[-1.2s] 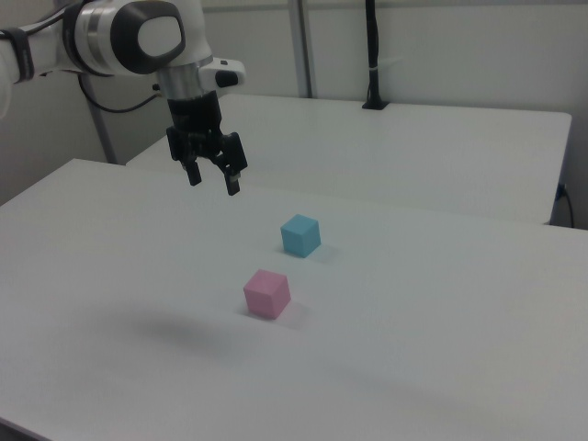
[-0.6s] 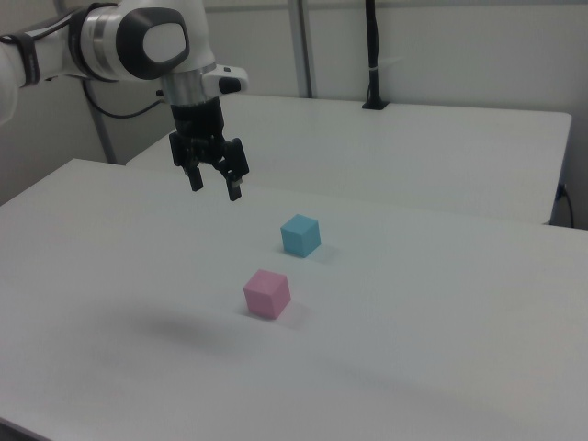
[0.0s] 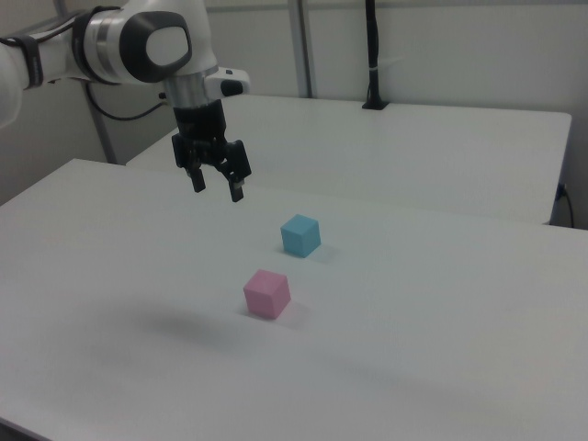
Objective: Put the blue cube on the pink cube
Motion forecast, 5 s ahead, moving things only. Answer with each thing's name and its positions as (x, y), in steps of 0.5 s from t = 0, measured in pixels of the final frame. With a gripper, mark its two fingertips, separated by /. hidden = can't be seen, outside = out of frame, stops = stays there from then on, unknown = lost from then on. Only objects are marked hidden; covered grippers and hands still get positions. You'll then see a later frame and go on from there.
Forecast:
blue cube: (300, 235) (300, 235) (300, 235) (301, 235) (301, 235) (301, 235) (298, 214) (295, 198) (283, 222) (272, 246) (261, 268)
gripper: (236, 199)/(201, 190) (290, 204)/(258, 196) (321, 229)/(291, 220) (318, 228)/(289, 218) (320, 225)/(292, 214) (307, 230)/(279, 220) (305, 231)/(287, 224) (301, 191)/(282, 185) (269, 203)/(248, 198) (264, 253)/(242, 247) (276, 265)/(247, 257)

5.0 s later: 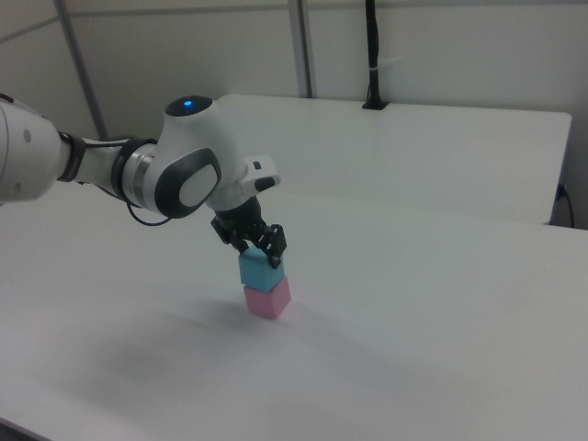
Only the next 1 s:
gripper: (275, 264)/(248, 257) (273, 248)/(235, 238) (229, 198)/(190, 189)

